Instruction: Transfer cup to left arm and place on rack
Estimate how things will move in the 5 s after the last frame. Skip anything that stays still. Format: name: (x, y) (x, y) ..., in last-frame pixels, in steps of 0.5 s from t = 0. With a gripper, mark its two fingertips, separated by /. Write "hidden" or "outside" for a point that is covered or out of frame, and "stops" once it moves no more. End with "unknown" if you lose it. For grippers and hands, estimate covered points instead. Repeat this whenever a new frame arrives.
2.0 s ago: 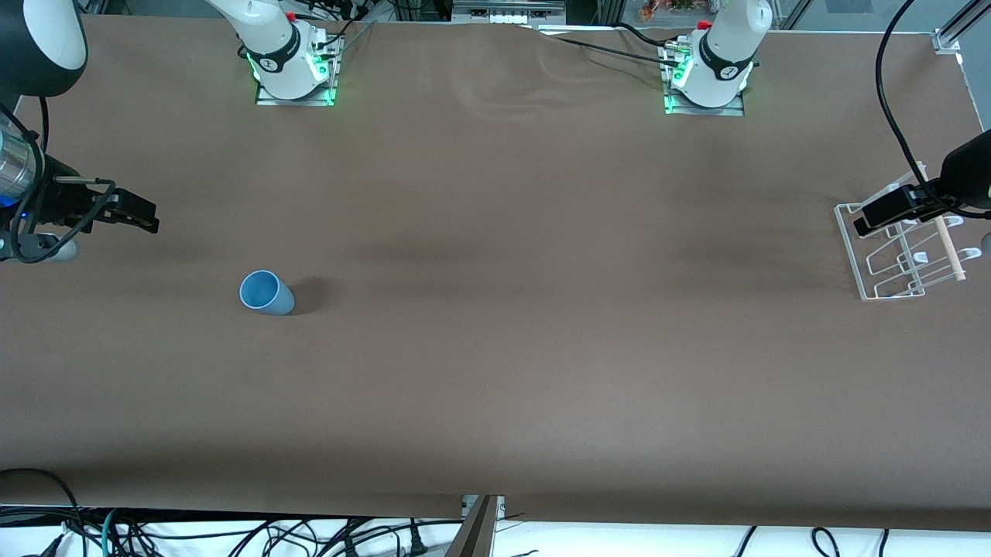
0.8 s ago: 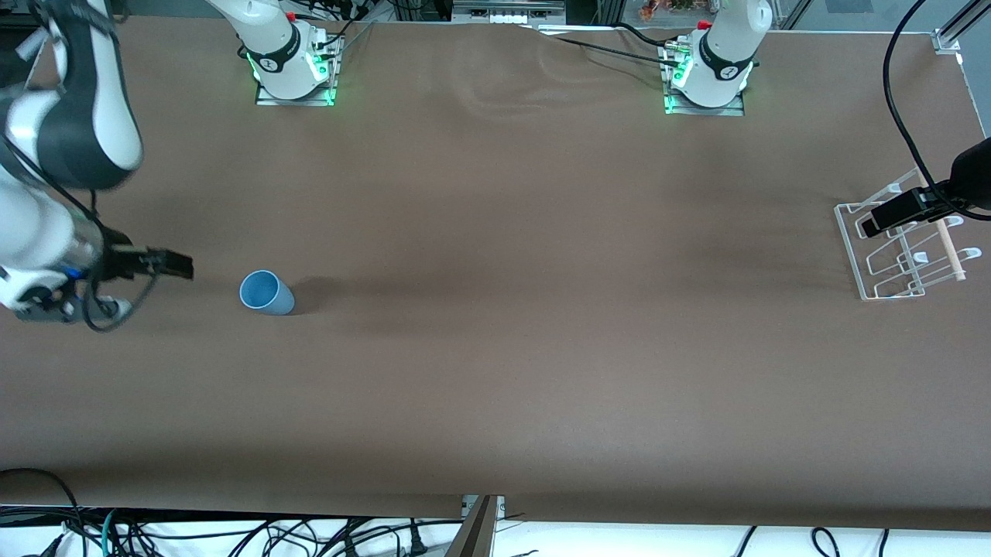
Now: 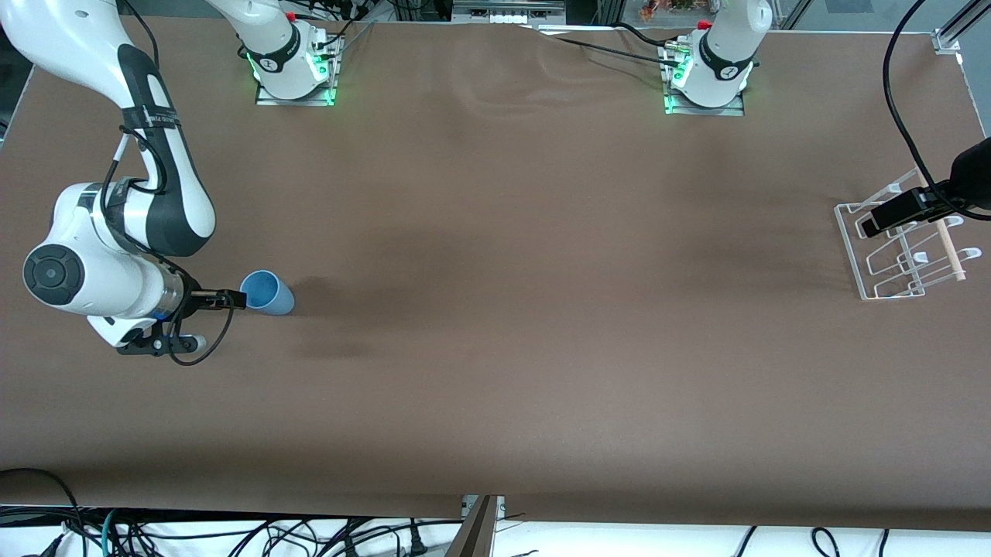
blue plastic cup: (266, 292) (266, 292) (268, 292) (273, 292) (299, 301) (362, 308) (420, 297) (469, 287) (497, 291) stops
robot's left gripper: (866, 230)/(922, 216) (866, 230)/(922, 216) (862, 229)/(917, 216) (781, 234)/(839, 230) (763, 248)/(821, 246) (753, 251)/(813, 250) (693, 255)/(751, 275) (590, 266)/(636, 301) (537, 251)/(569, 291) (524, 260)/(547, 303) (518, 274)/(534, 318)
robot's right gripper: (195, 305)/(240, 304) (210, 290)/(253, 289) (225, 292)/(261, 291) (247, 291)/(250, 290) (272, 305)/(275, 305) (346, 308)/(348, 308) (403, 291)/(405, 291) (458, 284)/(460, 284) (479, 286)/(481, 286) stops

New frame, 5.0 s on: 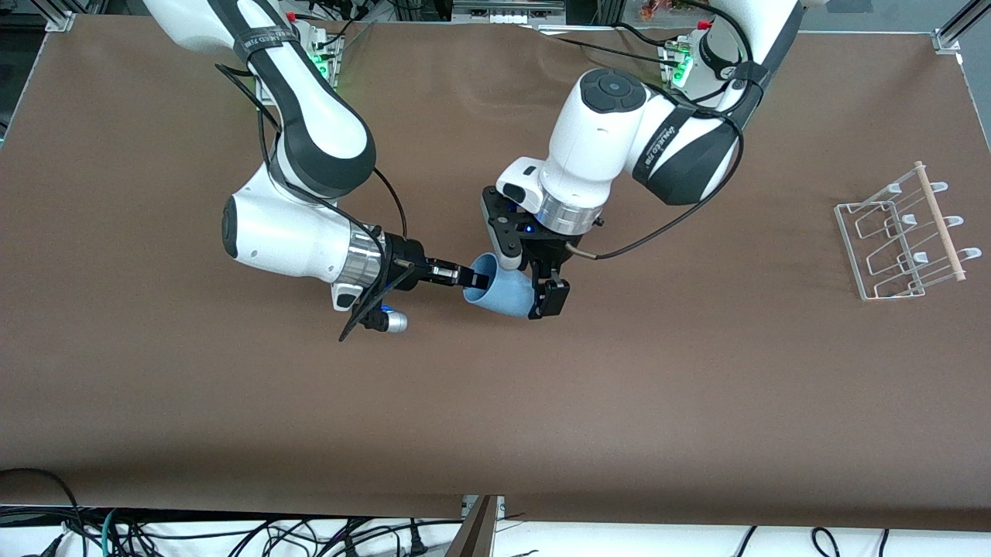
blue plastic cup: (502, 288) (515, 294) (528, 300) (631, 286) (760, 265) (880, 242) (911, 207) (936, 177) (931, 173) stops
robot's left gripper: (518, 273)/(534, 317) (514, 287)/(525, 322) (527, 293)/(539, 326) (604, 294)/(626, 328) (753, 262)/(781, 292) (879, 204)/(911, 227) (934, 167)/(971, 187) (935, 151)/(968, 171) (928, 144)/(959, 163) (932, 136)/(963, 155) (939, 136)/(970, 155)
robot's right gripper: (483, 282)/(485, 282) (487, 281)/(489, 281) (487, 279)/(495, 280) (394, 295)/(422, 300) (250, 295)/(297, 299) (140, 264)/(198, 273) (83, 220)/(147, 232) (91, 221)/(156, 227) stops

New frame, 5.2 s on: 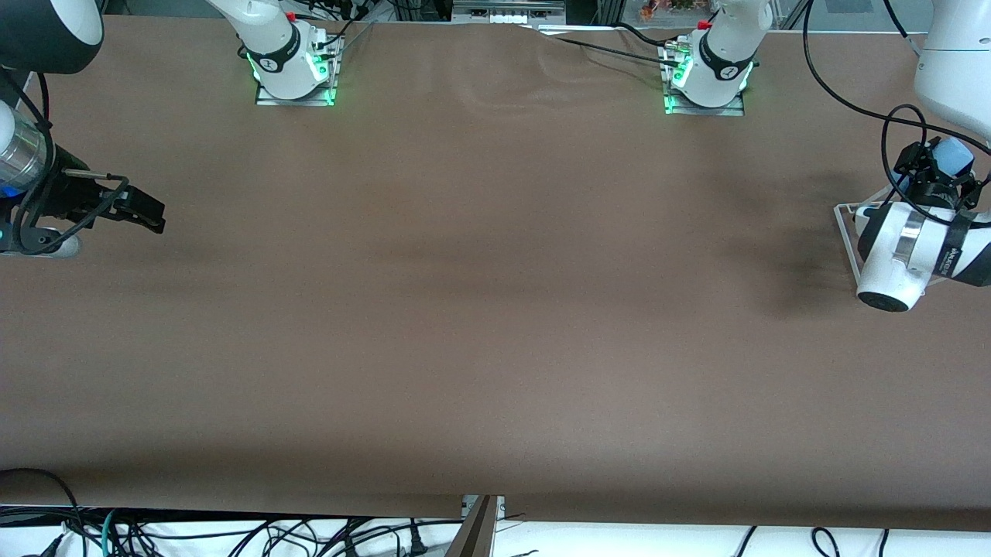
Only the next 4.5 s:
blue plastic cup: (935, 167) (930, 170) (929, 170) (906, 184) (877, 202) stops
robot's left gripper: (938, 138)/(969, 157) (931, 141)/(961, 160) (932, 141)/(962, 160) (932, 141)/(962, 160) (926, 141)/(966, 166) (934, 145)/(979, 169) (941, 154)/outside (878, 161)/(950, 184) (844, 179)/(921, 194) (828, 173)/(902, 181)

